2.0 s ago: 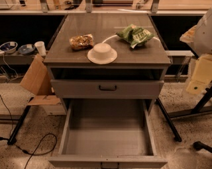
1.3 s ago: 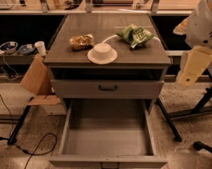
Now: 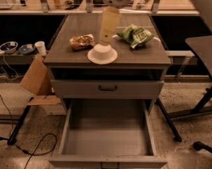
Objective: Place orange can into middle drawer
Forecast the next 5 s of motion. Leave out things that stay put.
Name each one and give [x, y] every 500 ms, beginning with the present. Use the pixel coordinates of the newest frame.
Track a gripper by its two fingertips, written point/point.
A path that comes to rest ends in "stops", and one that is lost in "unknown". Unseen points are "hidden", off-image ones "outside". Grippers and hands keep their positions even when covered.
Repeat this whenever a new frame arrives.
robot gripper: [104, 44]/[110, 5] [90, 37]/[96, 4] [82, 38]/[88, 7] [78, 43]/[83, 13] [73, 48]/[78, 19] [67, 51]/[72, 24] [66, 54]/[71, 28] [68, 55]/[72, 30] [69, 55]/[72, 31] stops

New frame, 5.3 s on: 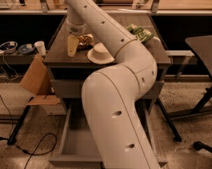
orange can: [82, 42] [81, 43] [80, 43] [72, 39] [62, 38] [59, 47] [60, 63] [65, 87] [68, 109] [64, 121] [63, 127]
robot gripper: [71, 55]/[73, 32] [71, 52]/[72, 37] [70, 50]/[70, 39] [60, 45]/[62, 35] [48, 44]/[52, 32] [42, 53]/[47, 40] [42, 67]/[48, 53] [49, 90]/[54, 79] [52, 113]/[57, 103] [51, 124]/[55, 114] [52, 130]/[57, 119]

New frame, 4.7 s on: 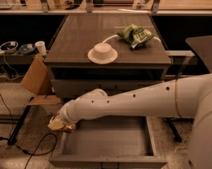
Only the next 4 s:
orange can: [63, 125] [63, 128] [65, 130] [68, 131] [75, 129] [77, 128] [78, 126] stops
robot gripper: [51, 128]/[55, 118] [52, 131]/[58, 119] [55, 133]/[61, 120] [59, 133]/[65, 121] [65, 131]/[72, 120] [67, 129]/[74, 118] [68, 127]/[75, 117] [69, 127]/[76, 117] [70, 126]/[77, 117]

